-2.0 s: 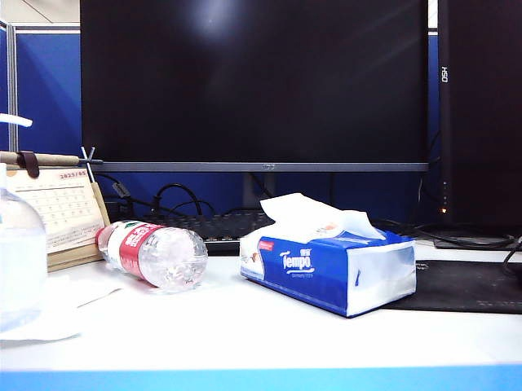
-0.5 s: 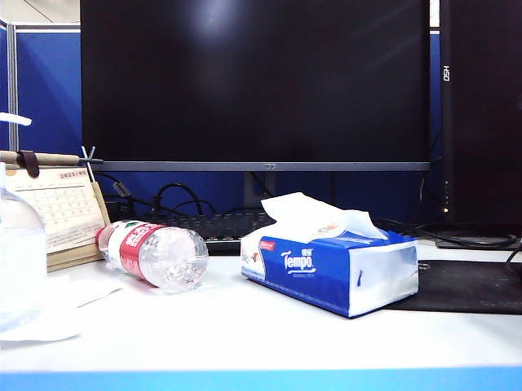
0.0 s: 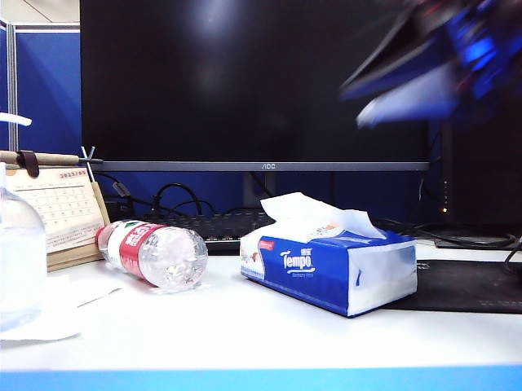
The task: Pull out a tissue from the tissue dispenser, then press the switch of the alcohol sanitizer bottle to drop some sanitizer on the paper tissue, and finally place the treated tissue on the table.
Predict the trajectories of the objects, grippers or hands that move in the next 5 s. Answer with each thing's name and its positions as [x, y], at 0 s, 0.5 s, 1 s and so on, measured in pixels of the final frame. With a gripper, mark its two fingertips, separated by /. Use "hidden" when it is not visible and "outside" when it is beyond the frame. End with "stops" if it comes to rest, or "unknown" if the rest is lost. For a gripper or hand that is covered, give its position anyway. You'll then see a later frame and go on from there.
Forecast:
white paper tissue: [320, 217] [320, 217] [320, 217] [320, 218] [319, 223] [319, 225] [316, 193] [333, 120] [265, 60] [175, 17] [129, 55]
blue Tempo tissue pack: [328, 269] [328, 269] [328, 269] [328, 269] [328, 271] [329, 271] [329, 263] [343, 255] [340, 266] stops
robot's right gripper: [340, 94]/[364, 120] [333, 172]/[370, 194] [312, 201]/[358, 225] [333, 238]/[379, 243] [341, 261]/[374, 261] [345, 257]/[359, 257] [335, 217]/[338, 217] [306, 55]/[309, 57] [283, 3]/[286, 6] outside outside

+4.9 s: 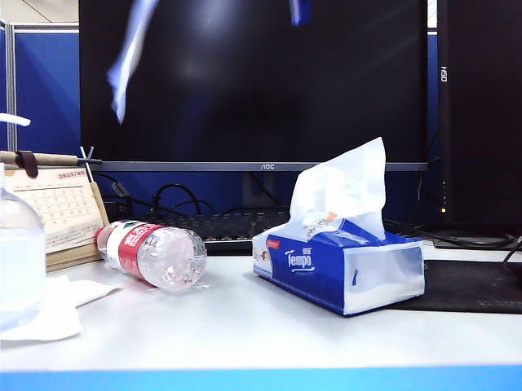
white paper tissue: [133, 47] [113, 88] [95, 91] [82, 88] [66, 91] [36, 98] [24, 101] [21, 120] [31, 157] [35, 178] [30, 197]
robot's right gripper: outside [144, 17]/[147, 23] [114, 18]/[117, 23] [112, 12]/[115, 18] [89, 14]/[91, 20] [59, 5]/[61, 11] [42, 4]/[44, 11] [34, 17]/[36, 23] [66, 82]/[68, 87] [48, 80]/[50, 86] [47, 106]/[49, 112]

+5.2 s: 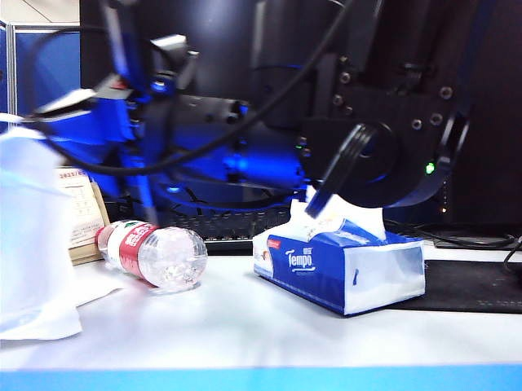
white paper tissue: [28, 213] [22, 193] [29, 163] [31, 147] [37, 167] [28, 200] [24, 190] [26, 178] [26, 178] [24, 178] [30, 168]
robot's left gripper: outside outside outside outside outside outside outside outside outside outside [10, 95]/[10, 95]
robot's right gripper: [24, 114]/[26, 119] outside [24, 63]/[26, 68] [38, 53]/[40, 59] [35, 101]/[37, 106] [23, 110]/[25, 116] [4, 81]/[6, 87] stops

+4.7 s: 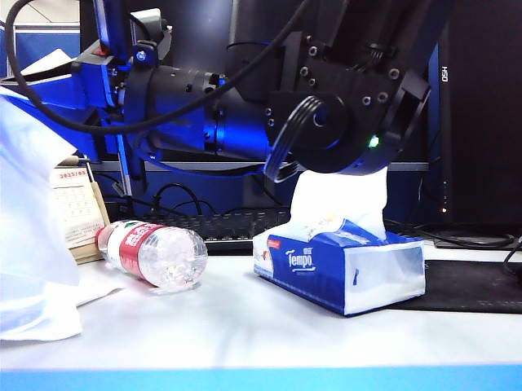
white paper tissue: [24, 178] [34, 161] [35, 160] [36, 159] [36, 159] [37, 160] [38, 160] [38, 158] [34, 188] [24, 183] [23, 190]
robot's left gripper: outside [4, 74]/[4, 74] [2, 98]/[2, 98] [6, 107]/[6, 107] [7, 110]/[7, 110] [7, 112]/[7, 112] [8, 112]/[8, 112] stops
robot's right gripper: [5, 80]/[7, 86] [7, 79]/[9, 85] [15, 73]/[17, 79] [21, 59]/[22, 65] [22, 60]/[24, 66] [23, 60]/[25, 66] [32, 61]/[34, 67] [24, 56]/[26, 62] [45, 95]/[46, 100] [23, 114]/[23, 121] [21, 69]/[22, 75]

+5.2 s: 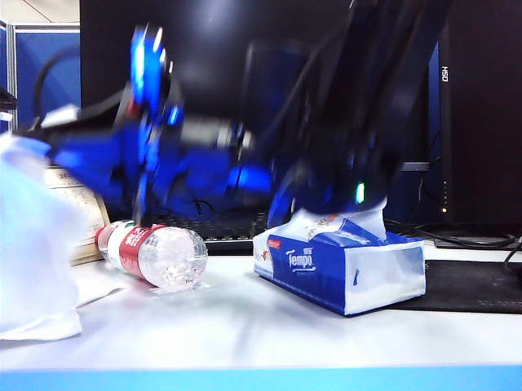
white paper tissue: [33, 220] [31, 181] [20, 163] [39, 163] [51, 163] hidden [22, 128] [18, 86] stops
robot's left gripper: [10, 108]/[10, 108] outside [4, 110]/[4, 110] [2, 109]/[2, 109] outside outside outside outside outside [2, 104]/[2, 104] [2, 112]/[2, 112]
robot's right gripper: [20, 131]/[21, 136] [20, 94]/[21, 99] [16, 84]/[17, 89] [54, 128]/[55, 133] outside outside [25, 112]/[26, 117] [19, 93]/[20, 99] [22, 93]/[23, 99] [22, 93]/[23, 98] [26, 87]/[27, 93]

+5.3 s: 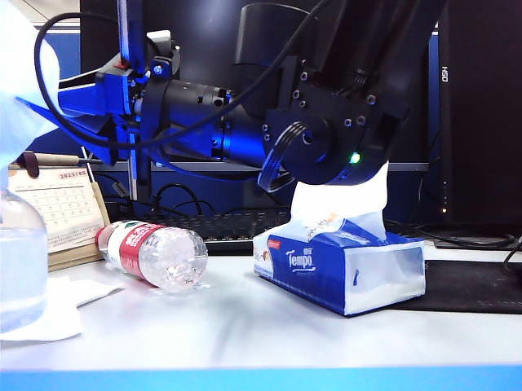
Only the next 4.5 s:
white paper tissue: [21, 86] [21, 86] [21, 86] [21, 86] [27, 90] [89, 127] [138, 175] [151, 218] [171, 247] [170, 253]
robot's left gripper: [1, 122]/[1, 122] [0, 129]/[0, 129] [0, 132]/[0, 132] [3, 105]/[3, 105] outside outside outside stops
robot's right gripper: [27, 88]/[28, 94] [27, 88]/[28, 94] [26, 88]/[27, 94] [27, 83]/[28, 89] [32, 84]/[33, 89] [112, 90]/[113, 95] [158, 111]/[159, 115] [208, 187]/[209, 191] [197, 163]/[218, 229] [245, 57]/[247, 116]

